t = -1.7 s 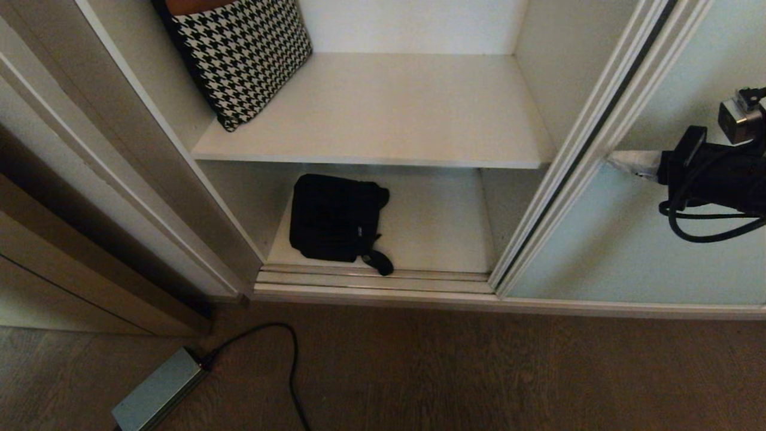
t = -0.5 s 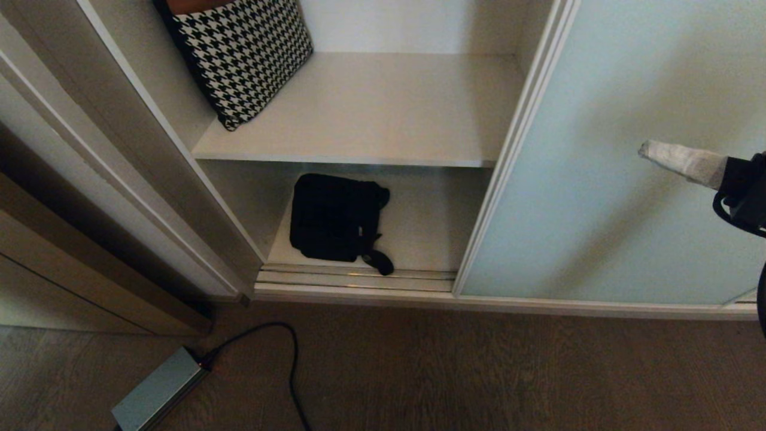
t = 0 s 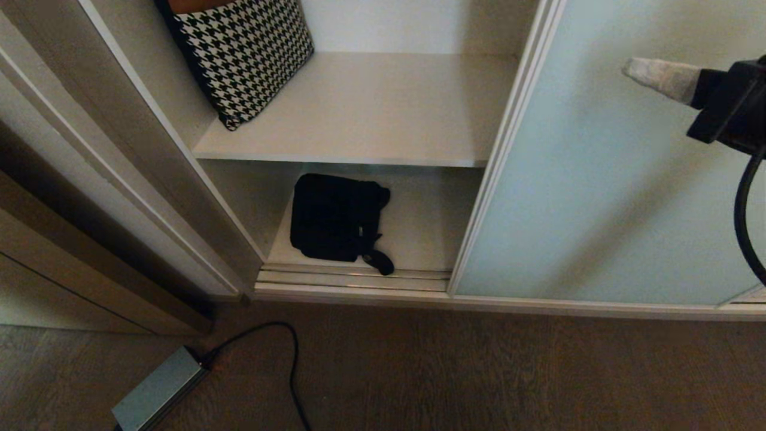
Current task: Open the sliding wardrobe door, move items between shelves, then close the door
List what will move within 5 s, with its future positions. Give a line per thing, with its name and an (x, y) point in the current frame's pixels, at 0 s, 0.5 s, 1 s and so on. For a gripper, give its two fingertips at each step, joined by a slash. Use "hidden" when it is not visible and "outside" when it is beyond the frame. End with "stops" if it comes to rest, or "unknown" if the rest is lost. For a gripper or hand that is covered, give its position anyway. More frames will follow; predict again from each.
pale blue sliding wardrobe door: (630, 158) (630, 158) (630, 158) (630, 158) (630, 158) (630, 158) (624, 157) (602, 152) (573, 147) (549, 143) (529, 140)
robot's right gripper: (630, 72)/(631, 72) (580, 72)/(581, 72) (553, 72)/(554, 72) (539, 85)/(540, 85) (551, 84)/(552, 85) (551, 83)/(552, 83) (521, 95)/(522, 95) (463, 96)/(465, 96) (450, 121)/(451, 121) (633, 59)/(634, 60) outside

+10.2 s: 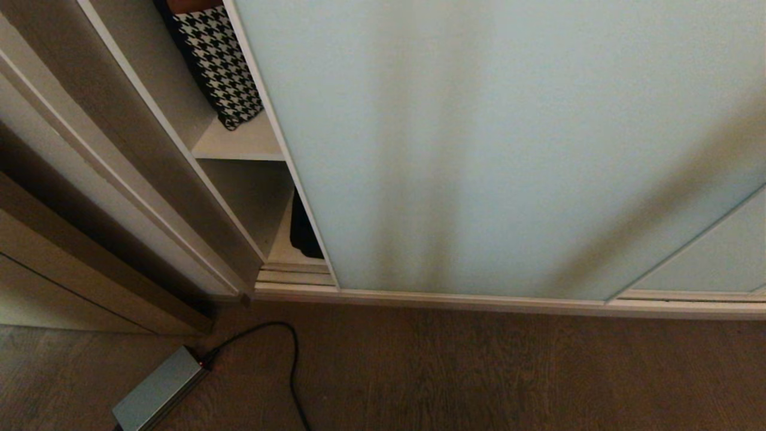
pale blue sliding wardrobe door: (510, 136) (506, 135) (493, 133) (475, 131) (458, 128) (450, 127) stops
robot's right gripper: outside outside outside outside (755, 158)/(755, 159) (742, 159)/(742, 160) (757, 155)/(757, 156) outside (735, 151)/(735, 152) (724, 162)/(724, 163) (725, 164)/(726, 165)

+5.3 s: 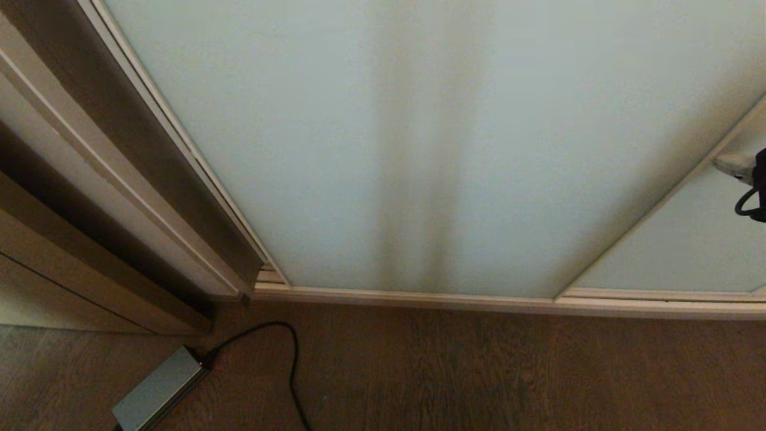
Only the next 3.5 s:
pale blue sliding wardrobe door: (450, 127) (444, 126) (437, 125) (427, 124) (418, 124) stops
robot's right gripper: (714, 164)/(714, 165) (696, 166)/(696, 167) (688, 169)/(688, 170) (710, 160)/(710, 161) (732, 192)/(733, 193) (752, 356)/(753, 356) outside outside

